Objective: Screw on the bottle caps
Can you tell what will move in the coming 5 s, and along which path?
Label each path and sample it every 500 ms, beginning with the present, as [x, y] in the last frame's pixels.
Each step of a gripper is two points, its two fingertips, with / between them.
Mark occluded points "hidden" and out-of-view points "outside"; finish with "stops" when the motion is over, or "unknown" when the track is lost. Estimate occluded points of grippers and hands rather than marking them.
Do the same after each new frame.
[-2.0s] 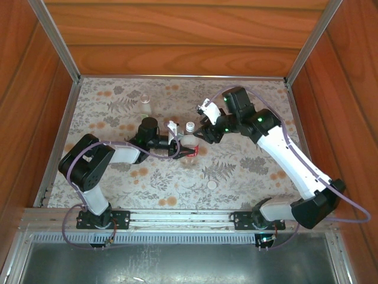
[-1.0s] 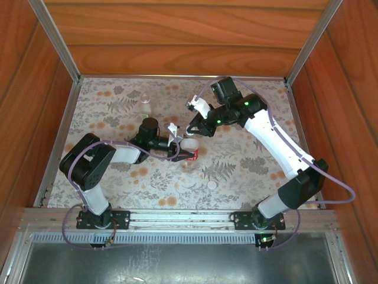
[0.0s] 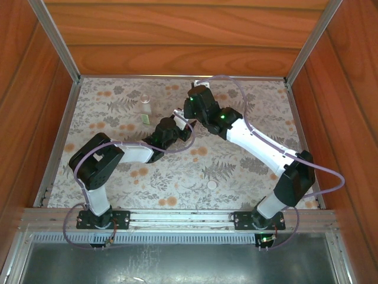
clear bottle with red label: [189, 125] [190, 136] [192, 139] [193, 132] [194, 126] [193, 132] [193, 141] [193, 144] [193, 144] [192, 136] [193, 136]
robot's left gripper: [186, 115]/[196, 122] [189, 123]/[195, 133] [197, 135]/[196, 147] [197, 136]/[196, 147] [194, 114]/[202, 123] [193, 117]/[200, 126] [198, 134]/[198, 145] [199, 138]/[197, 149] [199, 138]/[197, 149] [195, 123]/[200, 132] [194, 123]/[199, 132]
robot's right gripper: [186, 103]/[194, 103] [190, 107]/[202, 99] [185, 124]/[190, 114] [186, 123]/[188, 119] [191, 103]/[197, 101] [182, 104]/[200, 99] [191, 125]/[199, 114] [189, 130]/[194, 122] [189, 124]/[191, 120] [190, 110]/[196, 108] [188, 107]/[202, 104]

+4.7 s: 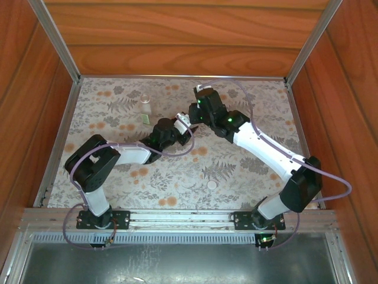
clear bottle with red label: [191, 131] [195, 139] [196, 143] [196, 144] [197, 134] [192, 123] [187, 132] [185, 140] [185, 140] [185, 139] [182, 125]
small white bottle cap: hidden [197, 118] [198, 119] [199, 120] [200, 114] [200, 113] [198, 127] [197, 138] [197, 138] [196, 137] [196, 120]
robot's left gripper: [191, 119]/[198, 127] [200, 130]/[202, 140] [202, 137]/[201, 147] [202, 137]/[201, 147] [201, 127]/[204, 137] [193, 116]/[200, 126] [189, 128]/[192, 139] [192, 136]/[193, 148] [192, 136]/[193, 148] [192, 136]/[193, 148] [185, 119]/[188, 130]
robot's right gripper: [192, 107]/[198, 106] [187, 108]/[202, 100] [189, 120]/[199, 110] [191, 124]/[200, 117] [196, 113]/[200, 111] [200, 107]/[210, 107] [200, 123]/[210, 109] [198, 141]/[200, 128] [197, 142]/[197, 132] [196, 141]/[196, 134] [192, 122]/[197, 119]

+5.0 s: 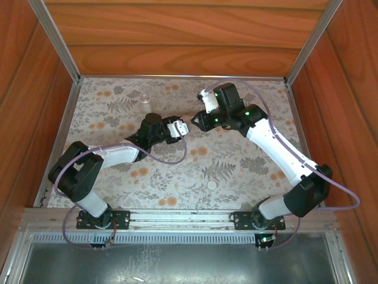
clear bottle with red label: [182, 125] [182, 129] [182, 133] [182, 137] [182, 137] [183, 134] [184, 134] [185, 138] [185, 139] [185, 139] [184, 131]
small white bottle cap: [196, 120] [195, 125] [195, 130] [195, 135] [195, 135] [195, 131] [194, 129] [192, 132] [191, 133] [190, 132] [189, 122]
robot's left gripper: [184, 118]/[188, 129] [182, 124]/[185, 136] [187, 129]/[189, 141] [188, 131]/[189, 143] [187, 132]/[189, 144] [186, 127]/[188, 139] [190, 131]/[191, 143] [190, 133]/[191, 145] [191, 134]/[192, 146] [191, 135]/[191, 147] [185, 125]/[188, 136]
robot's right gripper: [192, 121]/[197, 119] [190, 118]/[200, 112] [193, 143]/[195, 129] [194, 142]/[195, 131] [195, 141]/[196, 133] [191, 133]/[195, 129] [185, 123]/[197, 118] [201, 141]/[205, 125] [194, 141]/[195, 129] [189, 136]/[190, 129] [186, 123]/[191, 119]

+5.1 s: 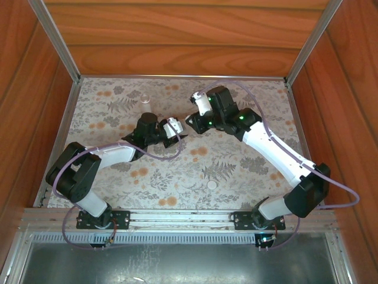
clear bottle with red label: [184, 128] [185, 130] [187, 131] [194, 127] [213, 104] [219, 95] stops
small white bottle cap: [189, 120] [188, 111] [190, 110] [197, 106] [221, 74] hidden hidden hidden [223, 74] stops
robot's left gripper: [183, 124]/[187, 134] [187, 120]/[191, 130] [189, 122]/[193, 132] [184, 116]/[193, 133] [165, 118]/[179, 132] [156, 114]/[172, 126] [139, 108]/[157, 117] [133, 113]/[151, 121] [137, 106]/[154, 114] [139, 103]/[155, 109] [143, 103]/[155, 109]
robot's right gripper: [187, 121]/[192, 119] [189, 111]/[203, 105] [185, 111]/[190, 108] [193, 106]/[199, 104] [213, 79]/[219, 77] [214, 76]/[223, 74] [215, 72]/[233, 67] [209, 79]/[227, 71] [209, 85]/[226, 77] [209, 85]/[226, 77] [209, 88]/[226, 81]

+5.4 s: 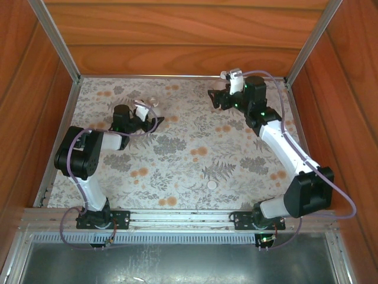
small clear bottle with green label: [155, 114] [165, 125] [173, 134] [172, 137] [172, 137] [172, 137] [173, 137] [173, 137] [173, 136] [175, 138] [178, 138]
robot's left gripper: [155, 109]/[164, 118] [174, 119]/[179, 131] [175, 129]/[179, 142] [175, 131]/[179, 144] [175, 131]/[179, 144] [175, 131]/[179, 144] [175, 131]/[179, 144] [173, 127]/[179, 145] [173, 129]/[178, 141] [175, 132]/[179, 144] [179, 133]/[181, 144]
robot's right gripper: [209, 92]/[225, 86] [214, 99]/[232, 92] [200, 134]/[219, 126] [204, 174]/[222, 168] [205, 184]/[218, 179] [206, 187]/[217, 183] [208, 186]/[216, 183] [203, 174]/[211, 172] [202, 163]/[210, 161] [198, 139]/[206, 137] [185, 127]/[193, 124]

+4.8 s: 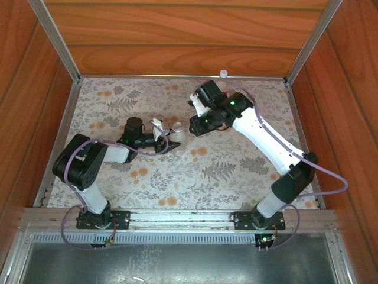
robot's right gripper: [191, 131]/[199, 128] [181, 126]/[189, 122] [179, 128]/[186, 124] [175, 127]/[182, 123] [175, 129]/[182, 124] [174, 129]/[183, 123] [172, 130]/[184, 121] [173, 125]/[185, 118] [179, 123]/[185, 120] stops

